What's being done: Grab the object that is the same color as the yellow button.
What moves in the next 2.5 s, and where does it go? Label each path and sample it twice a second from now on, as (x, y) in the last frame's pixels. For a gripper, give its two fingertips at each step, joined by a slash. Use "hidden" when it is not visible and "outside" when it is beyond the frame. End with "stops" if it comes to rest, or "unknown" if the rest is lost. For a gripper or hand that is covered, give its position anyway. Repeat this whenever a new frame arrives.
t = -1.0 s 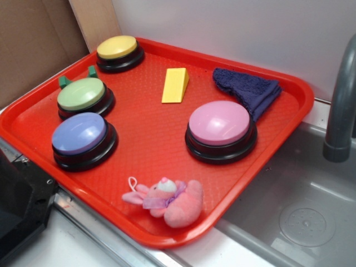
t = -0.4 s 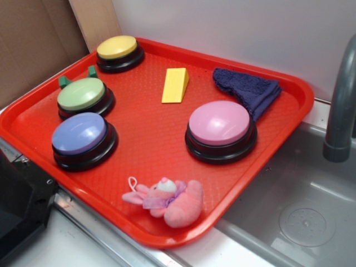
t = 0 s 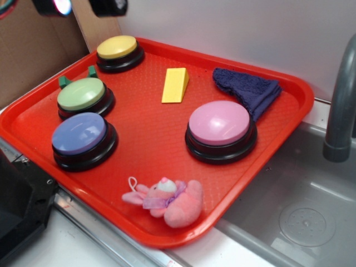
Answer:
yellow wedge block: (175, 85) (175, 85) (175, 85) (175, 85) (172, 85) (164, 83)
black robot gripper: (60, 11)/(103, 11) (112, 45)/(154, 44) (146, 72)/(187, 70) (153, 84)/(190, 83) (159, 85)/(187, 83) (150, 81)/(179, 81)

